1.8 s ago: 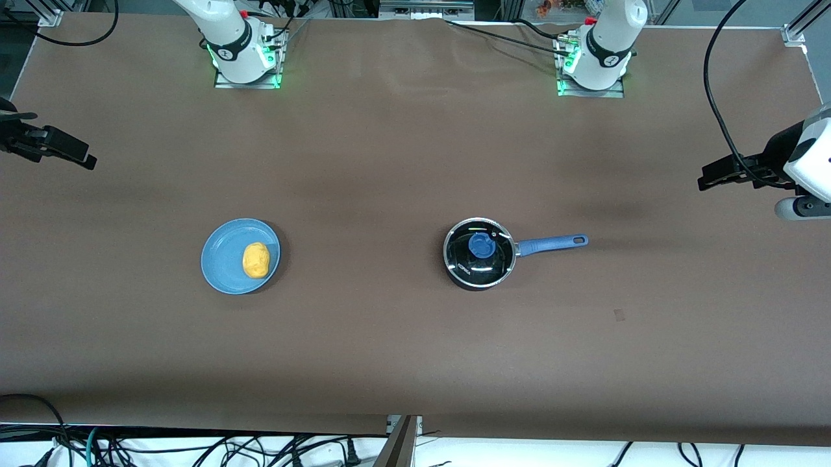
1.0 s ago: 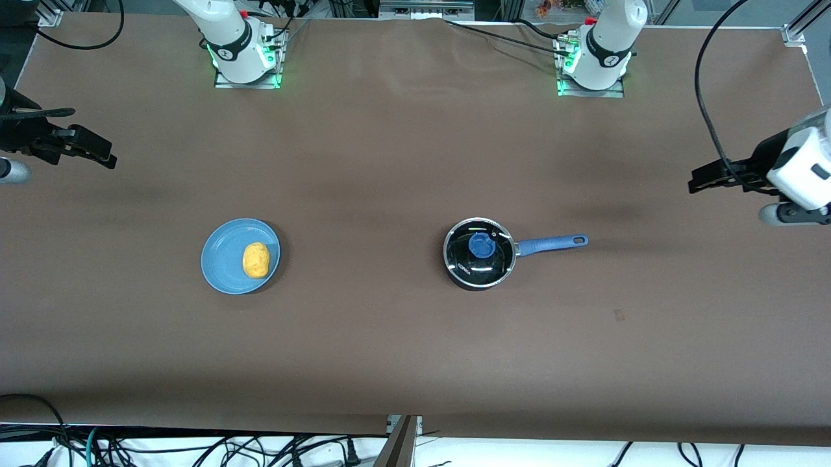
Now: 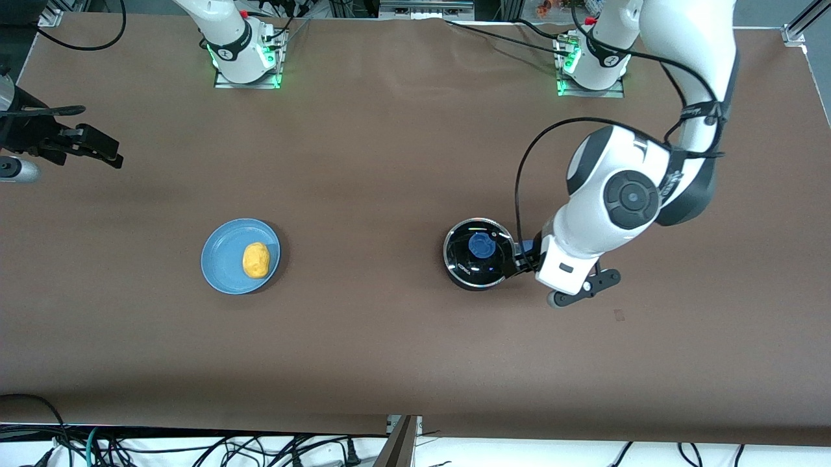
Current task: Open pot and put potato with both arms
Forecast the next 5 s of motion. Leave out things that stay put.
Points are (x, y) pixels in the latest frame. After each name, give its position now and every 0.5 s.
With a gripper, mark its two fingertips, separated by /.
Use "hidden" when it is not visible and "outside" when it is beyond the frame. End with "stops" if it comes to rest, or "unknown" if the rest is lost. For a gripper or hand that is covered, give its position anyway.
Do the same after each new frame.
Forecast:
glass lid with blue knob: (479, 253) (479, 253) (479, 253) (479, 253) (479, 253) (493, 260) (540, 269) (652, 280) (695, 272) stops
robot's left gripper: (509, 271)/(547, 257) (475, 269)/(512, 258) (462, 252)/(498, 245) (459, 245)/(496, 241) (465, 247)/(493, 244) (469, 249)/(494, 246) (522, 267)/(549, 266) (653, 280)/(682, 284) (693, 265)/(721, 267) stops
robot's right gripper: (66, 160)/(118, 163) (70, 161)/(122, 163) (71, 161)/(123, 163) (69, 161)/(121, 163) (74, 177)/(121, 184) (168, 246)/(206, 247) (242, 273)/(275, 277) (238, 271)/(270, 276) (232, 257)/(266, 261) stops

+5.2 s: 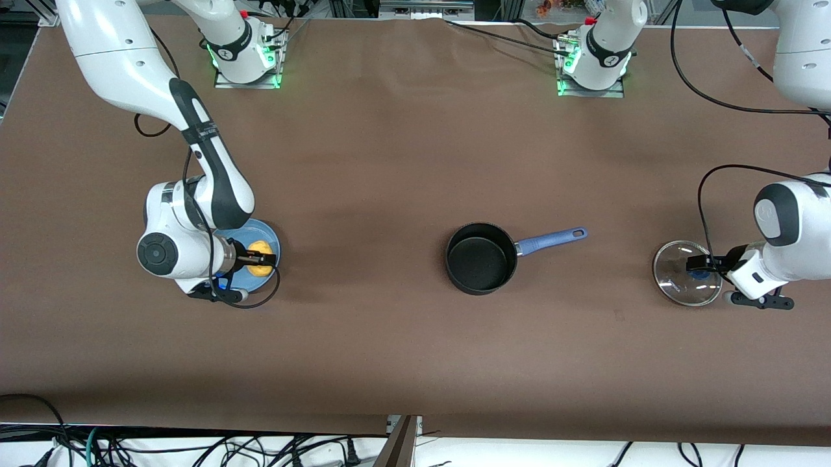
yellow potato: (260, 258) (260, 258) (259, 258) (258, 257) (286, 257) (382, 251) (476, 246) (481, 247) (479, 247) (473, 254) (473, 254)
robot's left gripper: (690, 267)/(725, 271) (713, 243)/(758, 245) (725, 191)/(776, 188) (711, 187)/(761, 185) stops
robot's right gripper: (239, 256)/(269, 259) (241, 256)/(269, 259) (247, 256)/(268, 259) (239, 259)/(260, 262) (266, 253)/(285, 261) (366, 248)/(382, 261) (485, 230)/(494, 243) (477, 238)/(487, 255) (477, 231)/(490, 252) (451, 255)/(463, 278) (386, 269)/(406, 292)

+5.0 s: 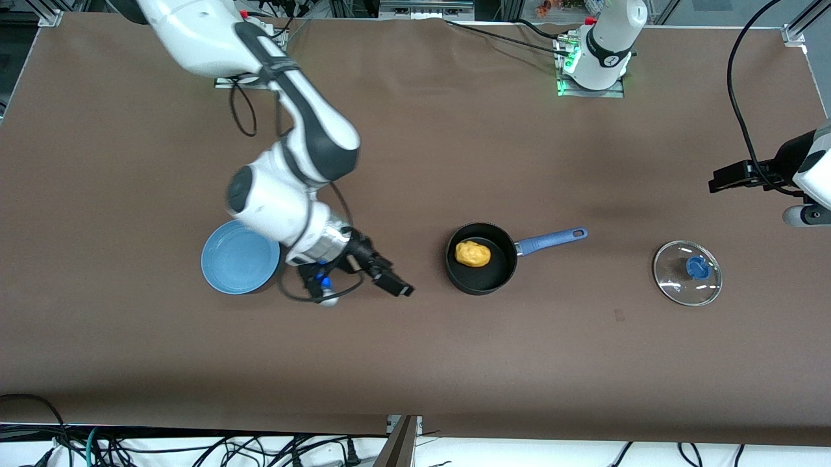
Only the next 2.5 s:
robot's right gripper: (390, 268)/(410, 291) (272, 232)/(301, 248) (137, 160)/(183, 164) (65, 141)/(116, 136) (46, 136)/(98, 134) (60, 155)/(112, 151)

